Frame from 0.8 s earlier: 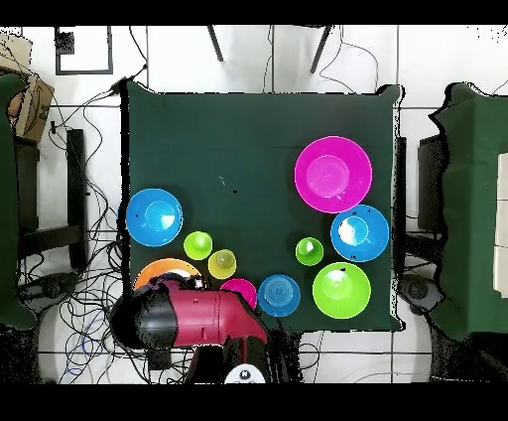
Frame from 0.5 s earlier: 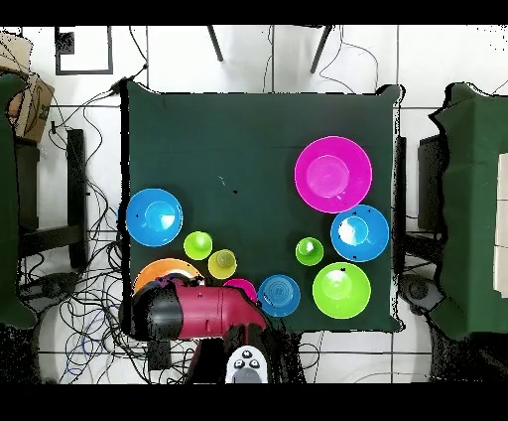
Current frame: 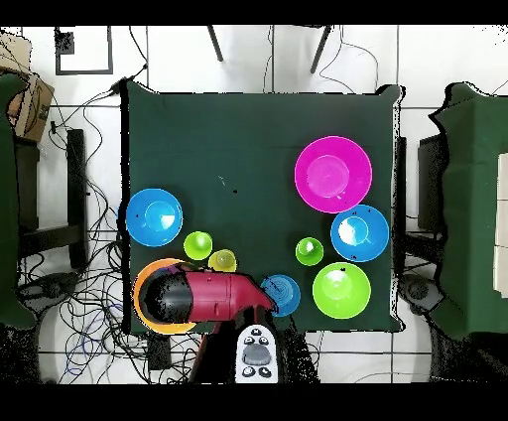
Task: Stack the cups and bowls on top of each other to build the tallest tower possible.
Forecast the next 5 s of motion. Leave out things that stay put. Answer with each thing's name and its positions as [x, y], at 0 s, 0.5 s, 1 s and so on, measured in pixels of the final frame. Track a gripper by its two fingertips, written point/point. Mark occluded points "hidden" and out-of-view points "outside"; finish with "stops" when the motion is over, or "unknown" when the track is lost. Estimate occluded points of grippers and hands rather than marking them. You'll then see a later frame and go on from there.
gripper: [191, 270]/[207, 270] [197, 262]/[213, 262] [197, 256]/[214, 257] [187, 260]/[204, 260] [177, 262]/[193, 261] [197, 240]/[213, 241] [202, 232]/[218, 233] [205, 221]/[220, 222] [225, 193]/[241, 195] [243, 174]/[258, 176] [252, 172]/[267, 173]

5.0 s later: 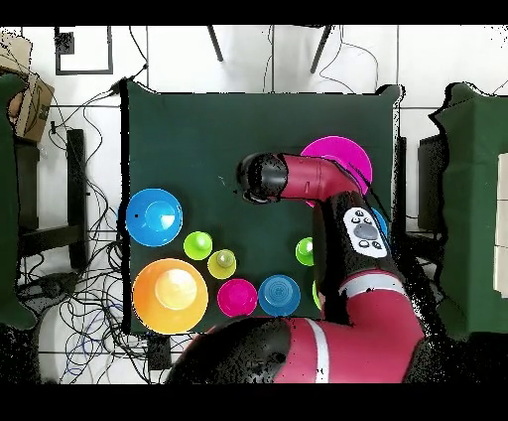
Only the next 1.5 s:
gripper: [252, 172]/[267, 173] [260, 182]/[276, 182] [271, 171]/[289, 171] [277, 161]/[295, 160]

